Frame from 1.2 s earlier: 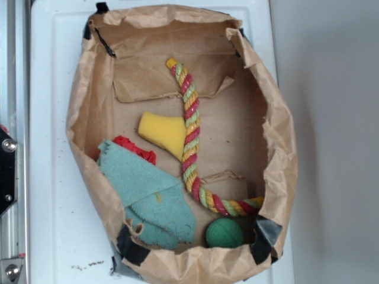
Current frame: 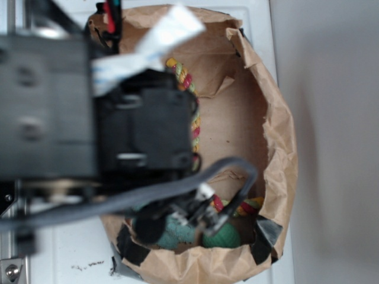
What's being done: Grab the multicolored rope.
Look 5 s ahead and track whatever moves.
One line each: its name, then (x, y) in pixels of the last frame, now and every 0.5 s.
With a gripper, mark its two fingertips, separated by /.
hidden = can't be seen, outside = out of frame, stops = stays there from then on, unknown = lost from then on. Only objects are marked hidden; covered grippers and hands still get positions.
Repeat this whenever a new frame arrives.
robot's right gripper: (156, 124)/(214, 176) (176, 98)/(243, 124) (177, 98)/(244, 124) (182, 89)/(247, 96) (178, 79)/(237, 81) (189, 74)/(245, 75) (188, 75)/(242, 80) (183, 70)/(235, 79) (181, 73)/(233, 82) (168, 92)/(216, 105) (170, 93)/(216, 106)

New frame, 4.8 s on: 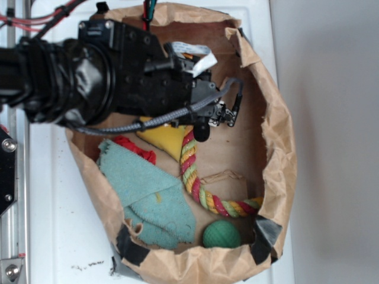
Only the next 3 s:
multicolored rope: (192, 151) (190, 151) (187, 150) (179, 148) (165, 145) (145, 135) (121, 130)
yellow sponge: (163, 135) (159, 137) (155, 137) (146, 139) (143, 136) (159, 117) hidden
red crumpled paper: (134, 153) (134, 153) (132, 154) (128, 155) (121, 159) (130, 153) (137, 154)
teal cloth: (148, 196) (148, 196) (148, 196) (146, 197) (147, 205) stops
robot's right gripper: (167, 94)/(214, 107) (178, 93)/(214, 103) (188, 93)/(210, 99) (194, 87)/(214, 96) (194, 86)/(213, 105) (189, 77)/(208, 102) (171, 67)/(187, 98)

